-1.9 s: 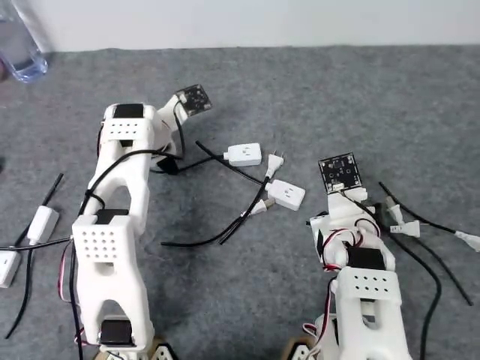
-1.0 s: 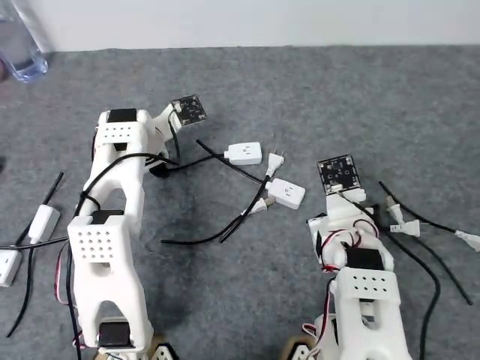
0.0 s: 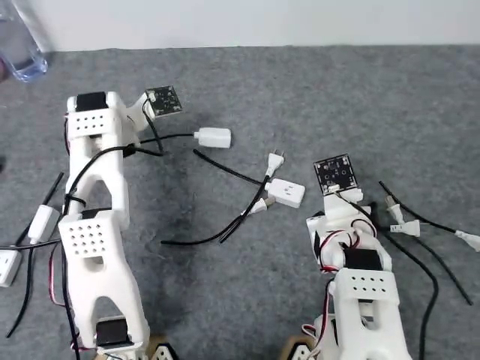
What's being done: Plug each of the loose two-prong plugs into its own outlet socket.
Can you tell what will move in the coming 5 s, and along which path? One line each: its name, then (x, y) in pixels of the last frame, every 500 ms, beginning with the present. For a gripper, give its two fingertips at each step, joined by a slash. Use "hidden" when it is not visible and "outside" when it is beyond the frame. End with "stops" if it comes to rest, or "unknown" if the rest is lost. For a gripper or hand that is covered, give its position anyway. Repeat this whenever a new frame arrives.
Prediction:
white outlet socket with black cord: (182, 138) (124, 133) (88, 166) (79, 189) (79, 189) hidden hidden (55, 213) (53, 218) stops
left gripper: (127, 142)/(131, 148) (81, 137)/(85, 143) (49, 179)/(64, 192) (41, 198)/(60, 220) (74, 151)/(95, 169) (93, 149)/(111, 166) (87, 156)/(105, 172) (82, 162)/(99, 177) (70, 151)/(89, 163) (59, 114)/(83, 121) (47, 83)/(76, 85)
right gripper: (335, 211)/(374, 202) (335, 211)/(374, 201) (335, 212)/(374, 201) (334, 213)/(373, 202) (334, 213)/(373, 202) (333, 213)/(372, 201) (330, 213)/(369, 200) (328, 214)/(366, 198) stops

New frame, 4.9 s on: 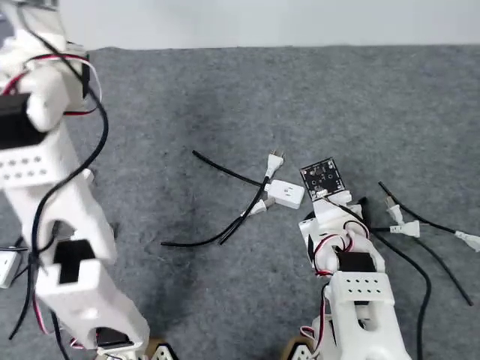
left gripper: (49, 81)/(78, 84) (34, 95)/(64, 93) (30, 117)/(61, 112) (60, 164)/(89, 162) (85, 207)/(113, 206) (93, 225)/(120, 223) stops
right gripper: (327, 214)/(365, 198) (327, 215)/(365, 199) (326, 215)/(365, 200) (326, 215)/(365, 200) (323, 218)/(360, 202) (309, 213)/(347, 195) (289, 182)/(326, 168) (261, 166)/(294, 155) (240, 174)/(274, 163) (250, 175)/(282, 164) (254, 169)/(287, 160)

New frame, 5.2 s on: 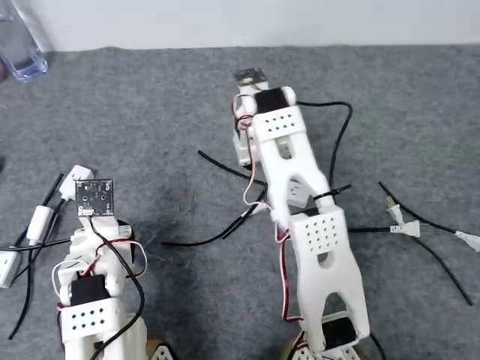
white two-prong plug with black cord: (259, 196) (259, 196) (259, 196) (267, 197) hidden hidden hidden (467, 251) (463, 251) hidden hidden
white two-prong plug with black cord: (371, 229) (371, 229) (371, 229) (371, 229) (371, 229) (371, 229) (371, 229) (371, 229) (375, 228) (387, 228) (390, 224)
right gripper: (253, 166)/(287, 157) (265, 169)/(294, 160) (270, 172)/(292, 162) (270, 171)/(283, 164) (304, 165)/(314, 162) (362, 157)/(371, 156) (444, 191)/(453, 194) (457, 221)/(469, 226) (439, 222)/(456, 230) (411, 225)/(433, 234) (389, 228)/(415, 238)

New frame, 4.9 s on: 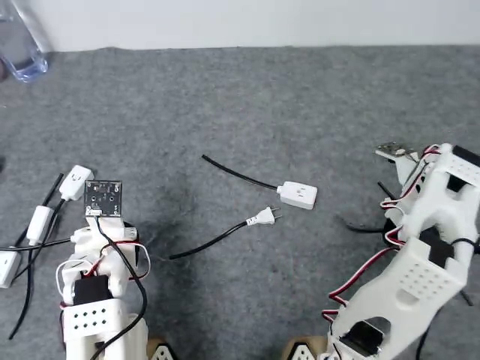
white two-prong plug with black cord: (228, 233) (228, 233) (228, 233) (228, 233) (228, 233) (228, 233) (228, 233) (228, 233) (228, 233) (231, 235) (241, 232)
white two-prong plug with black cord: (396, 227) (365, 212) (375, 199) (388, 191) stops
white two-prong plug with black cord: (427, 249) (404, 250) (398, 251) stops
left gripper: (98, 228)/(128, 225) (98, 228)/(128, 225) (98, 228)/(128, 225) (98, 228)/(128, 225) (98, 228)/(128, 225) (98, 228)/(128, 225) (97, 229)/(125, 231) (86, 234)/(111, 238) (79, 236)/(104, 240) stops
right gripper: (389, 228)/(415, 238) (390, 229)/(416, 238) (421, 219)/(446, 230) (435, 209)/(460, 219) (393, 209)/(415, 208) (323, 222)/(334, 200) (267, 236)/(272, 202) (252, 238)/(255, 205) (260, 236)/(259, 208) (263, 231)/(261, 220) (273, 232)/(272, 223)

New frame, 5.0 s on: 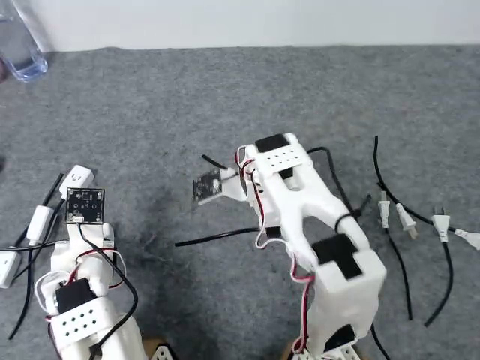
white two-prong plug with black cord: (241, 232) (312, 204) (380, 188) (376, 191) (376, 192) (356, 191) (351, 191) stops
left gripper: (82, 235)/(107, 239) (82, 235)/(107, 239) (82, 235)/(107, 239) (82, 235)/(107, 239) (82, 235)/(107, 239) (82, 235)/(107, 239) (120, 215)/(146, 224) (207, 181)/(233, 195) (267, 165)/(289, 187) (266, 176)/(277, 207) (264, 178)/(272, 212)
right gripper: (273, 232)/(272, 223) (330, 215)/(335, 210) (381, 204)/(390, 203) (366, 202)/(374, 206) (361, 201)/(370, 209) (362, 207)/(384, 221) (367, 207)/(396, 222) (382, 207)/(412, 223) (405, 213)/(435, 234) (437, 232)/(471, 261) (441, 235)/(478, 259)

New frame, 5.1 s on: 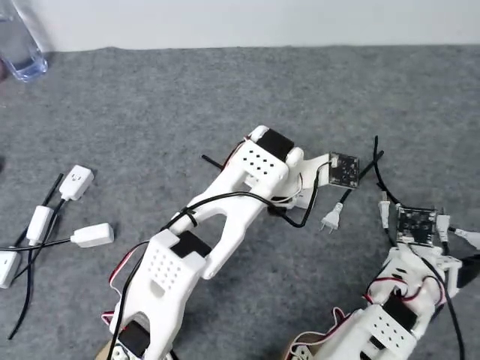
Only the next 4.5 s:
white outlet socket with black cord: (266, 184) (266, 184) (266, 185) (267, 198) (267, 198) (261, 205) (213, 225) (199, 242) (195, 253) (198, 242)
left gripper: (265, 178)/(271, 213) (265, 178)/(271, 206) (267, 181)/(271, 206) (275, 196)/(275, 205) (275, 196)/(275, 205) (272, 205)/(272, 213) (223, 225)/(223, 232) (210, 242)/(210, 249) (206, 252)/(206, 260) (209, 240)/(209, 248)
right gripper: (441, 234)/(478, 256) (443, 251)/(477, 274) (418, 264)/(454, 284) (413, 266)/(449, 286) (411, 265)/(448, 285) (408, 264)/(444, 281) (406, 263)/(441, 280) stops

